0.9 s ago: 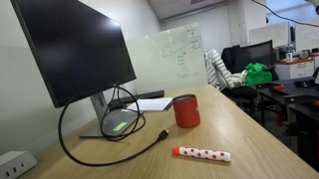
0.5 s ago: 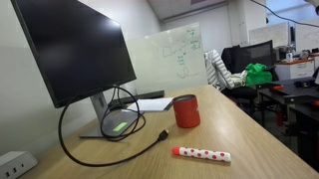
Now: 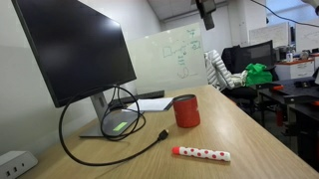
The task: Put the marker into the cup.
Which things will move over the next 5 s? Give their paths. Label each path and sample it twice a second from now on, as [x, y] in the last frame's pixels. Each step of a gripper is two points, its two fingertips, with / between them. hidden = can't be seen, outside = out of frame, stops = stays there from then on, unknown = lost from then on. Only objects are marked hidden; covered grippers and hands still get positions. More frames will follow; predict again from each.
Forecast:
white marker with red dots: [201, 154] [201, 154] [201, 154] [201, 154] [199, 153] [166, 112] [155, 89] [163, 81] [172, 79] [174, 74] [176, 82]
gripper: [210, 28]/[210, 13] [213, 96]/[211, 103] [205, 129]/[200, 148] [193, 148]/[187, 163] [188, 151]/[186, 156] [158, 111]/[154, 113] [148, 85]/[144, 86] [156, 76]/[152, 78] [169, 74]/[165, 76] [171, 66]/[166, 69] [173, 72]/[169, 74]

